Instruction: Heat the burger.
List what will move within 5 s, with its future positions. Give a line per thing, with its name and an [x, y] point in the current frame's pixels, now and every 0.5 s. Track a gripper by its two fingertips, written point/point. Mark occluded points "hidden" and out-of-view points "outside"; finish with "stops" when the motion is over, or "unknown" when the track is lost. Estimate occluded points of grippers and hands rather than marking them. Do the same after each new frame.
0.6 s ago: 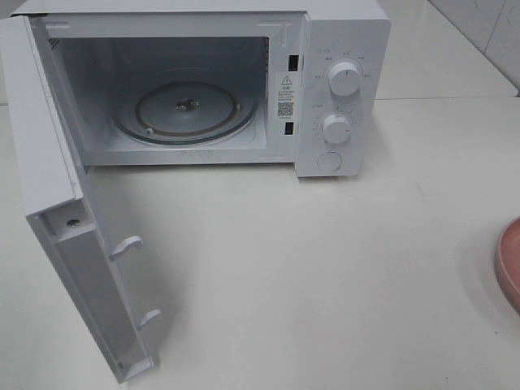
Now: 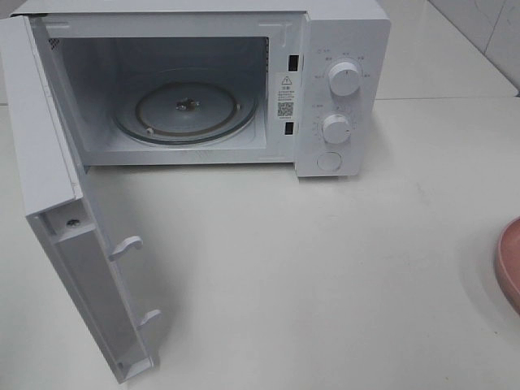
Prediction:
white microwave door: [75, 197] [75, 197] [75, 197] [75, 197] [80, 196] [97, 185] [145, 143] [162, 114] [163, 109] [163, 103] [164, 99]
black robot gripper: outside outside outside outside outside [52, 153]/[56, 193] [141, 138]/[151, 183] [207, 106]/[230, 143] [229, 102]/[256, 135] [252, 98]/[281, 127] [272, 116]/[298, 140]

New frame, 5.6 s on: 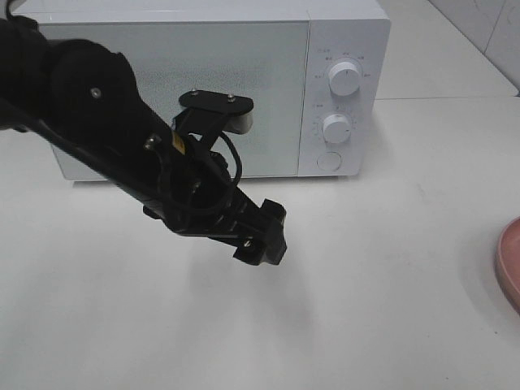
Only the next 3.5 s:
black robot gripper: [284, 245]/[276, 262] [202, 227]/[192, 244] [77, 190]/[67, 205] outside outside outside outside outside

